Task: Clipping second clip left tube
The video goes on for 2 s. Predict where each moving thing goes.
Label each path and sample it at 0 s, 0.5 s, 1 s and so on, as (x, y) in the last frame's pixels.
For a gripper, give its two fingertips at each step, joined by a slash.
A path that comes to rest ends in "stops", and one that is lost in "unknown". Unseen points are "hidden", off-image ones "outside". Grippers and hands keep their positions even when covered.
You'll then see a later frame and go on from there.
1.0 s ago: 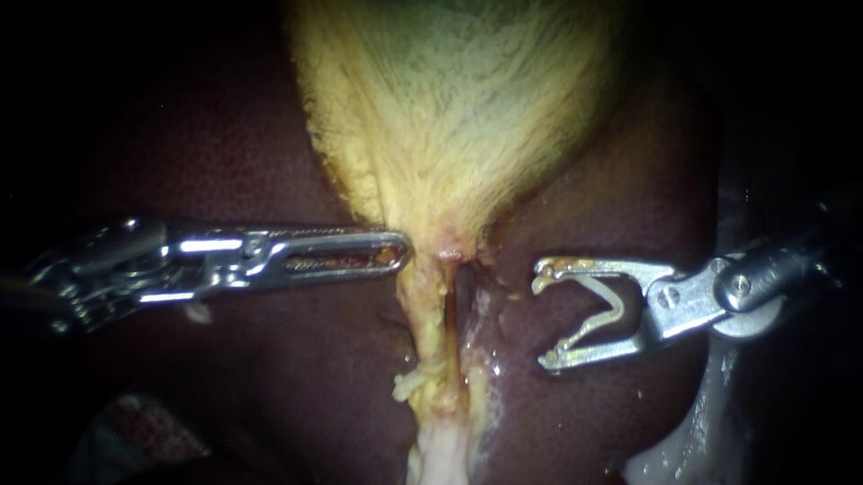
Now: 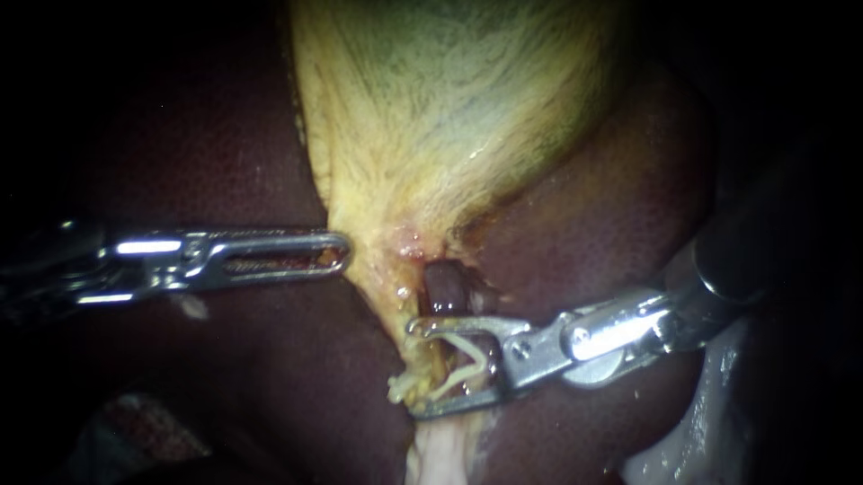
white plastic surgical clip: (448, 365) (444, 345) (433, 350) (415, 381) (407, 386)
right gripper: (409, 327)/(411, 411) (410, 311)/(411, 388) (409, 318)/(399, 389) (378, 352)/(380, 417) (367, 377)/(368, 403)

